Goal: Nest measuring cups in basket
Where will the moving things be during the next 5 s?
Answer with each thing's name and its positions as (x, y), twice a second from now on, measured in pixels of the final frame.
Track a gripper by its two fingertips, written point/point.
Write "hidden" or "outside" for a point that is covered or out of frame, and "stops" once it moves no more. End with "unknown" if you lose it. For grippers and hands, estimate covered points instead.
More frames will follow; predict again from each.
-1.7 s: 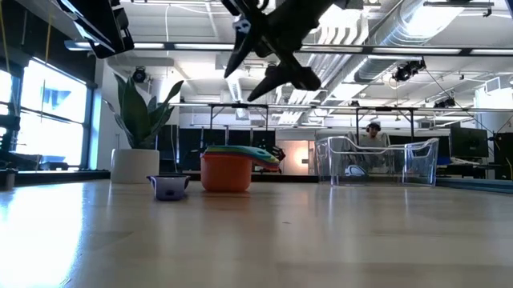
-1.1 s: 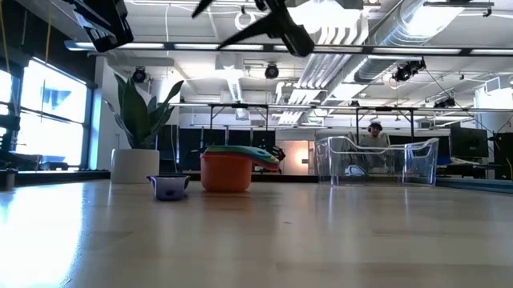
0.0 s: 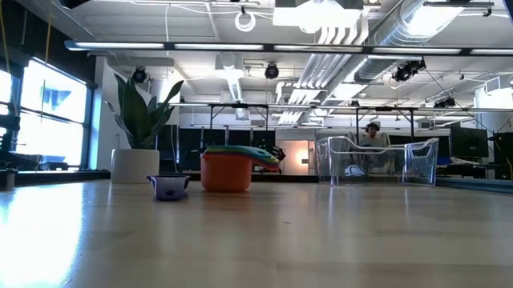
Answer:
robot's right gripper: outside outside/(173, 8) (124, 72)/(141, 90) (125, 111)/(143, 125) (129, 115)/(152, 130) (134, 150)/(157, 160) (132, 120)/(156, 134) (196, 157)/(217, 160) (211, 165)/(230, 166) (218, 166)/(235, 166) (167, 135)/(193, 147)

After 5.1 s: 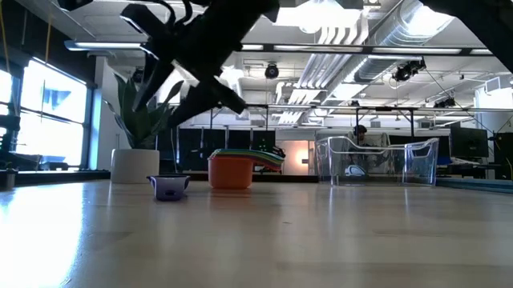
small purple measuring cup: (169, 187) (169, 187) (169, 187) (171, 185) (176, 177) (183, 160) (210, 136) (228, 133) (235, 137) (236, 144) (236, 152)
robot's right gripper: (140, 114)/(167, 130) (130, 131)/(157, 144) (140, 158)/(167, 165) (145, 178)/(171, 182) (157, 187)/(167, 189) (165, 157)/(166, 157) (195, 127)/(195, 127) (219, 133)/(219, 133) (224, 136)/(224, 136) (226, 138)/(226, 138) (228, 139)/(229, 139)

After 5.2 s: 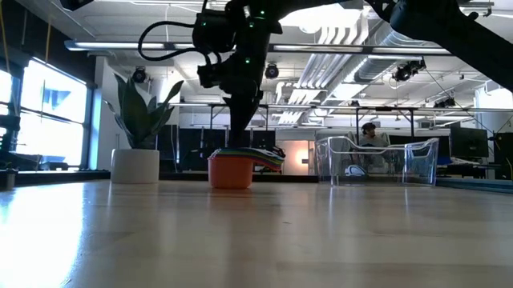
robot's right gripper: (235, 140)/(235, 140) (234, 133)/(236, 134) (248, 158)/(250, 159) (259, 163)/(261, 163) (254, 151)/(257, 152) (239, 104)/(243, 106) (251, 97)/(255, 99) (253, 100)/(265, 108) (256, 125)/(268, 131) (248, 133)/(259, 140) (248, 141)/(259, 146)

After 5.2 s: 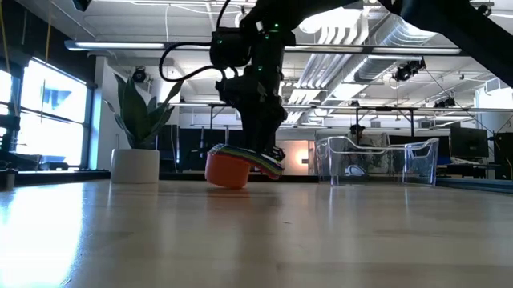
small purple measuring cup: (235, 155) (232, 156) (231, 156) (231, 156) (231, 155) (229, 156) (227, 156) (226, 156) stops
orange measuring cup with nested colorful cups: (234, 167) (232, 168) (231, 168) (231, 168) (230, 167) (229, 168) (227, 168) stops
robot's right gripper: (248, 148)/(259, 151) (255, 148)/(265, 151) (251, 150)/(260, 154) (243, 153)/(253, 155) (242, 153)/(252, 156) (247, 164)/(257, 165) (240, 164)/(251, 166) (242, 174)/(253, 174) (243, 174)/(250, 175) stops

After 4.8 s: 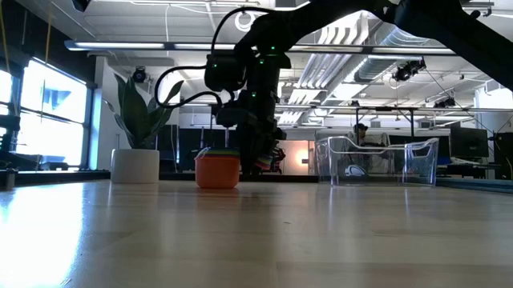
small purple measuring cup: (223, 156) (223, 155) (220, 150) (222, 151) (226, 153) (229, 156) (228, 156) (228, 156) (232, 149) (238, 150) (243, 151)
orange measuring cup with nested colorful cups: (223, 168) (224, 167) (222, 162) (224, 163) (227, 165) (230, 168) (228, 168) (228, 168) (233, 160) (239, 162) (245, 163)
robot's right gripper: (246, 175)/(253, 175) (248, 173)/(254, 173) (243, 162)/(249, 162) (249, 166)/(255, 166) (255, 171)/(262, 171) (249, 170)/(260, 172) (249, 170)/(256, 171) (250, 170)/(256, 171) (253, 157)/(259, 159) (261, 157)/(267, 158) (265, 157)/(270, 159)

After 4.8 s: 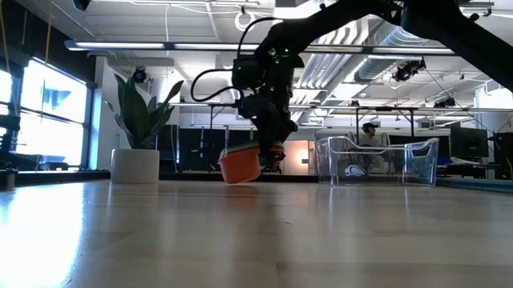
small purple measuring cup: (241, 151) (247, 151) (252, 150) (249, 148) (247, 147) (247, 147) (252, 139) (268, 127) (303, 111) (350, 102) (357, 140)
orange measuring cup with nested colorful cups: (243, 163) (249, 163) (255, 162) (252, 161) (248, 160) (248, 160) (254, 152) (270, 140) (304, 124) (350, 114) (359, 151)
robot's right gripper: (263, 157)/(268, 159) (272, 156)/(275, 158) (278, 154)/(281, 156) (275, 152)/(279, 154) (272, 151)/(276, 154) (270, 151)/(274, 154) (277, 140)/(281, 143) (281, 132)/(285, 134) (327, 122)/(331, 125) (368, 111)/(373, 113) (381, 148)/(384, 149)

